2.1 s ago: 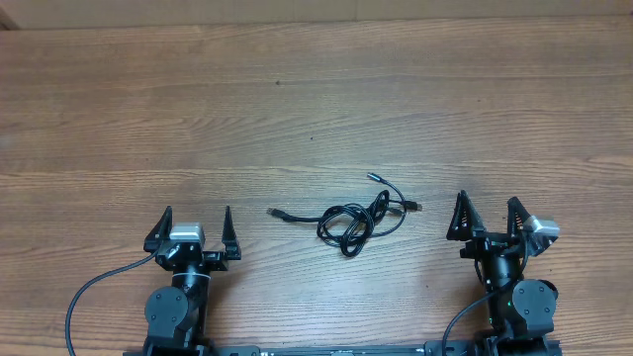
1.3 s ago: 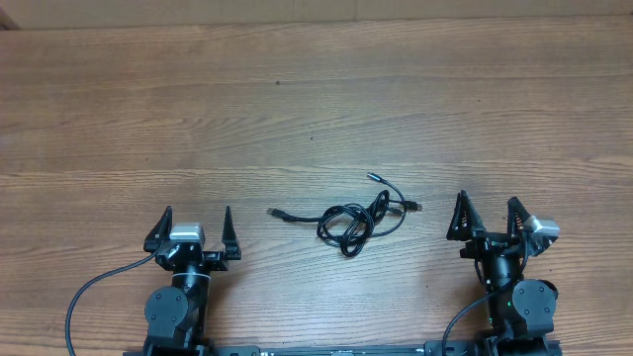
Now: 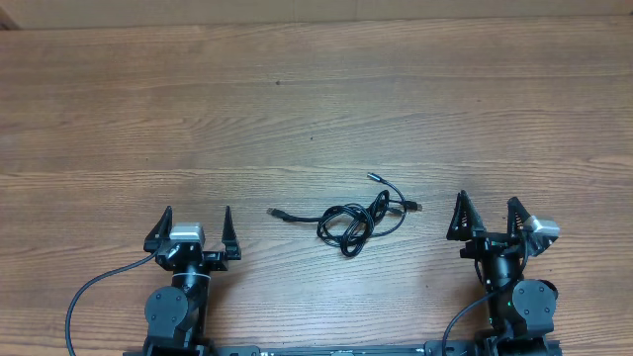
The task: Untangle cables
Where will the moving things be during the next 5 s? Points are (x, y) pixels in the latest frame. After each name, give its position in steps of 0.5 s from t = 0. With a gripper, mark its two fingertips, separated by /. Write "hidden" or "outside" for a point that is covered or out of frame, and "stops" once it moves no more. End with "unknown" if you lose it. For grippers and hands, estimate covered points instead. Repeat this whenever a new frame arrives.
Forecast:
robot's left gripper: (173, 208)/(227, 208) (173, 208)/(227, 208) (172, 206)/(226, 206) (173, 210)/(227, 210) (179, 203)/(231, 204) (191, 195)/(240, 197) (194, 195)/(242, 197) (200, 196)/(247, 199) stops

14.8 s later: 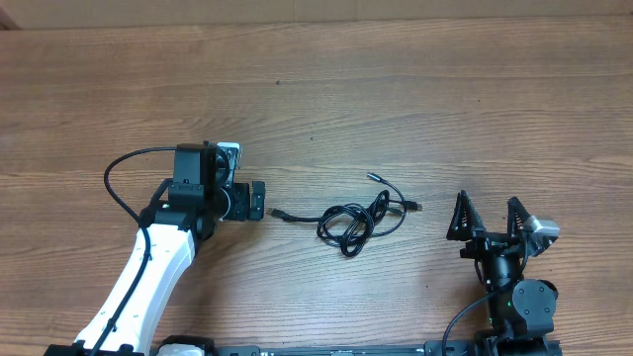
robot's left gripper: (218, 188)/(263, 193) (218, 190)/(263, 191) (250, 190)/(289, 189) (291, 188)/(330, 202) (264, 175)/(309, 186) (263, 184)/(308, 195) (269, 204)/(312, 215) (305, 219)/(345, 239) (330, 218)/(369, 240) (338, 238)/(380, 250) (353, 236)/(362, 238)
robot's right gripper: (463, 194)/(509, 199) (463, 194)/(509, 199) (463, 194)/(509, 199) (463, 194)/(509, 199) (463, 194)/(509, 199) (463, 194)/(509, 199) (463, 194)/(509, 199) (463, 194)/(509, 199) (457, 196)/(502, 198) (452, 198)/(497, 198) (449, 199)/(494, 198)

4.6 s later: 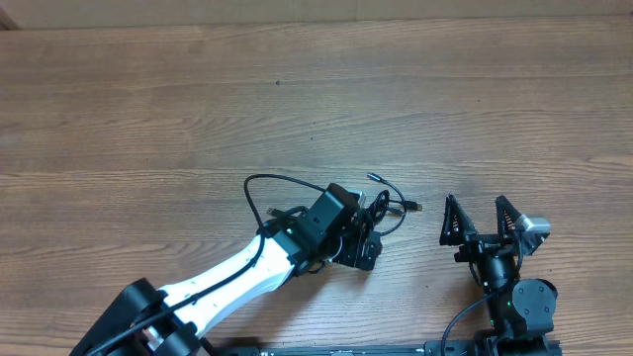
tangled black cables: (356, 218) (354, 213) (351, 208) (351, 203) (355, 195) (356, 193) (356, 195) (367, 186) (384, 186) (392, 189) (393, 190)
robot's left gripper: (337, 238)/(379, 248) (356, 236)/(359, 236) (345, 240)/(345, 240) (335, 209)/(335, 209) (332, 195)/(332, 195) (356, 228)/(356, 228) (347, 218)/(347, 218) (343, 190)/(343, 190) (362, 196)/(363, 196) (368, 200)/(368, 200) (370, 198)/(370, 198)
robot's right gripper: (451, 198)/(497, 198) (449, 199)/(494, 198) (448, 200)/(493, 198) (431, 215)/(475, 207) (421, 212)/(465, 200) (399, 218)/(431, 199) (398, 219)/(430, 200) (402, 214)/(424, 203) (400, 216)/(418, 208) (396, 211)/(413, 208) (395, 210)/(412, 207)

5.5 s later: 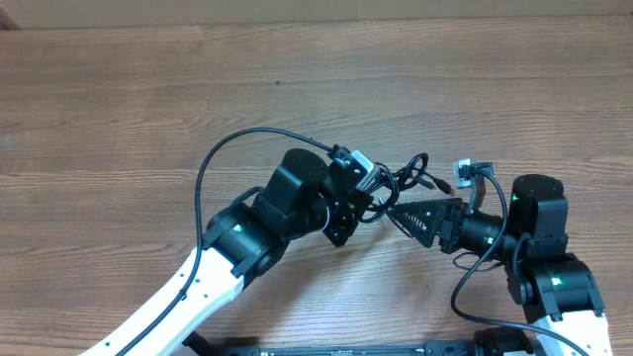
tangled black cables: (395, 189) (405, 196) (405, 200) (401, 202) (398, 205) (395, 208) (383, 208) (363, 201) (341, 201) (342, 203) (367, 216)
robot's left gripper: (370, 199)/(371, 199) (385, 205)/(385, 205) (386, 208)/(386, 208) (388, 211)/(388, 211) (387, 211)/(387, 212) (372, 208)/(372, 208) (349, 204)/(349, 204) (324, 203)/(325, 203) (323, 199)/(323, 199) (335, 196)/(335, 196) (354, 208)/(354, 208)
robot's right gripper: (394, 211)/(409, 207) (392, 210)/(406, 207) (393, 206)/(402, 205) (397, 204)/(398, 204) (398, 205)/(398, 205) (398, 205)/(398, 205) (398, 205)/(398, 205) (394, 206)/(394, 206) (389, 207)/(398, 205) (386, 207)/(403, 204) (392, 207)/(413, 200)

